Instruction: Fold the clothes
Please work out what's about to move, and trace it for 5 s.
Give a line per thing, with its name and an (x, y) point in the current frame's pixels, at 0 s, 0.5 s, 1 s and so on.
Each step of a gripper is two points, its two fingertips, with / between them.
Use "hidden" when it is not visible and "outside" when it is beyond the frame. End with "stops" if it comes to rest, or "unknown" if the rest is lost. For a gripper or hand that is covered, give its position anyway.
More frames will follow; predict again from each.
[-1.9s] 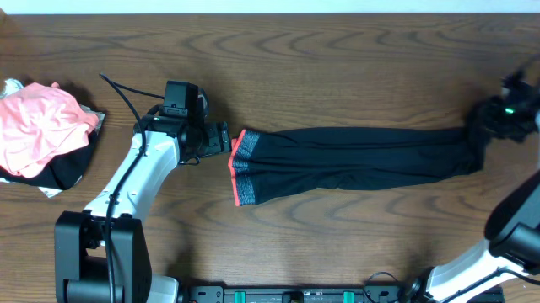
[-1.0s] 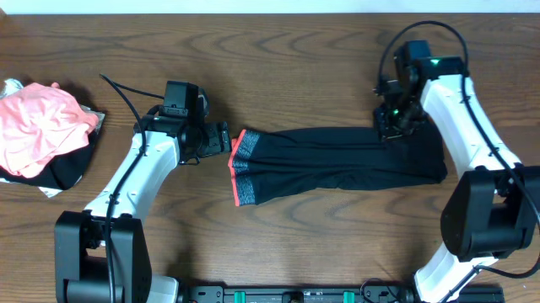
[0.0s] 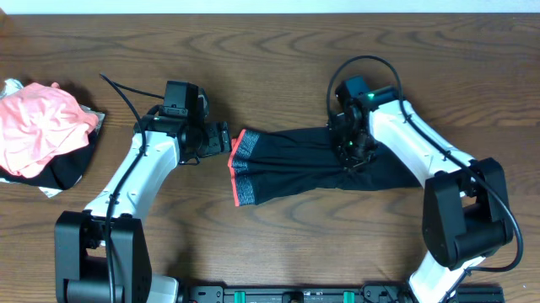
robot's left gripper: (199, 148)/(230, 141) (199, 148)/(230, 141) (199, 148)/(230, 141) (199, 149)/(230, 143) (199, 149)/(230, 143) (199, 149)/(230, 143) (201, 151)/(234, 144) (220, 161)/(251, 151) (228, 174)/(258, 162) (239, 176)/(269, 167) (231, 177)/(263, 167)
robot's right gripper: (343, 168)/(351, 165) (339, 157)/(349, 154) (385, 143)/(398, 143) (352, 175)/(363, 174) (325, 172)/(338, 169) (328, 162)/(341, 158) (391, 148)/(411, 151) (391, 162)/(409, 165) stops

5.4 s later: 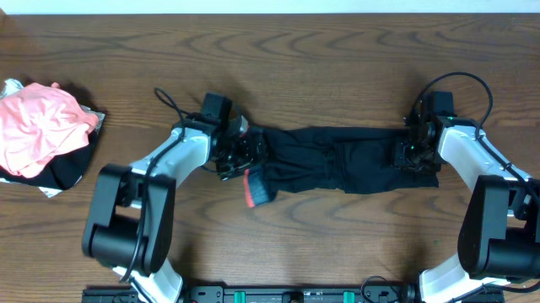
black leggings with red waistband: (336, 161) (334, 161) (311, 160) (289, 160) (271, 162) (253, 163) (227, 160) (233, 161) (248, 159) (266, 160) (285, 162)
robot's left gripper: (250, 171)/(274, 161) (254, 173)/(255, 173) (220, 165)/(222, 164) (195, 167)/(197, 167) (165, 166)/(167, 165) (159, 170)/(161, 169) (128, 153)/(130, 152) (151, 144)/(152, 143) (239, 143)/(241, 143) (284, 148)/(286, 148) (317, 145)/(334, 145)
robot's right gripper: (391, 162)/(409, 165) (391, 162)/(408, 165) (382, 162)/(401, 166) (387, 130)/(411, 135) (401, 129)/(426, 136) (396, 132)/(420, 137) (395, 137)/(418, 142) (393, 137)/(415, 142) (391, 138)/(413, 144) (387, 139)/(410, 144) (386, 138)/(409, 143)

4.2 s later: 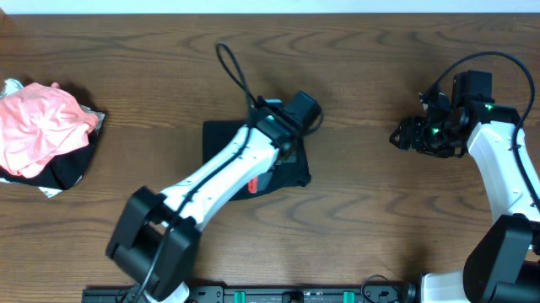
black leggings with red waistband: (256, 158) (274, 161) (293, 163) (312, 166) (311, 165) (311, 164) (316, 162) (327, 159) (331, 161) (331, 161) (342, 167)
robot's left gripper: (266, 149)/(268, 149) (301, 141)/(316, 141) (328, 144)/(349, 146) (332, 139)/(352, 142) (252, 131)/(273, 127) (247, 133)/(269, 130) (247, 134)/(269, 130) (245, 133)/(269, 130) (258, 128)/(283, 124) (286, 141)/(311, 141) (289, 187)/(310, 188)
robot's right gripper: (390, 138)/(413, 144) (387, 138)/(409, 144) (386, 138)/(409, 143) (383, 138)/(404, 142) (339, 151)/(357, 147) (326, 173)/(342, 171) (328, 170)/(328, 170) (363, 163)/(364, 163) (368, 170)/(369, 170) (368, 169)/(369, 169) (371, 163)/(373, 163)

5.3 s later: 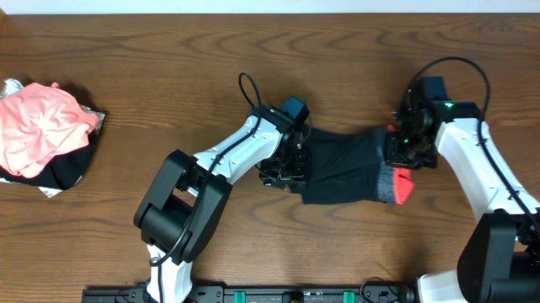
black leggings with red waistband: (351, 167) (365, 163) (365, 164) (365, 164) (365, 164) (365, 164) (365, 164) (365, 164) (365, 164) (369, 169) (364, 171)
robot's left gripper: (286, 186)/(307, 186) (288, 178)/(308, 178) (325, 127)/(326, 127) (340, 178)/(341, 178) (331, 186)/(332, 186) (318, 156)/(339, 168) (310, 163)/(331, 177) (315, 162)/(328, 179) (319, 171)/(322, 175) (316, 175)/(317, 176) (295, 177)/(296, 178)
robot's right gripper: (390, 162)/(393, 163) (405, 163)/(409, 164) (404, 164)/(406, 164) stops

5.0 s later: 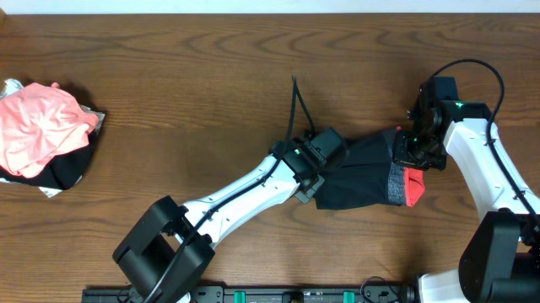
black leggings with red waistband: (364, 171) (353, 172) (342, 173) (336, 173) (335, 173) (334, 173) (332, 173) stops
robot's left gripper: (295, 177)/(296, 178) (275, 163)/(276, 163) (268, 176)/(268, 176) (268, 194)/(277, 200) (272, 155)/(282, 161) (280, 152)/(291, 158) (291, 167)/(301, 172) (308, 188)/(319, 192) (292, 173)/(302, 177) (273, 188)/(285, 194) (283, 191)/(296, 196)
robot's right gripper: (401, 162)/(402, 163) (382, 160)/(383, 160) (366, 162)/(368, 163) (371, 167)/(375, 168) (372, 167)/(376, 167) (354, 131)/(358, 131) (332, 159)/(334, 159) (320, 161)/(323, 161) stops

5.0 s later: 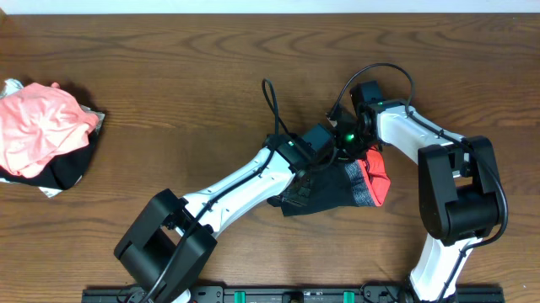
black leggings with red waistband: (329, 173) (329, 173) (328, 174) (327, 174) (328, 175) (329, 175) (335, 176) (342, 177) (361, 179) stops
robot's left gripper: (283, 191)/(296, 196) (282, 193)/(283, 193) (284, 214)/(295, 218) (267, 213)/(285, 220) (288, 157)/(289, 158) (294, 193)/(295, 194) (295, 207)/(296, 207) (292, 208)/(299, 210) (274, 185)/(281, 186) (286, 183)/(292, 183) (290, 187)/(293, 188)
robot's right gripper: (319, 161)/(322, 161) (319, 161)/(322, 161) (319, 161)/(322, 162) (319, 162)/(322, 162) (320, 162)/(322, 162) (323, 163)/(325, 163) (326, 163)/(328, 163) (334, 161)/(338, 162) (363, 164)/(368, 166) (380, 148)/(387, 148) (354, 188)/(362, 187)

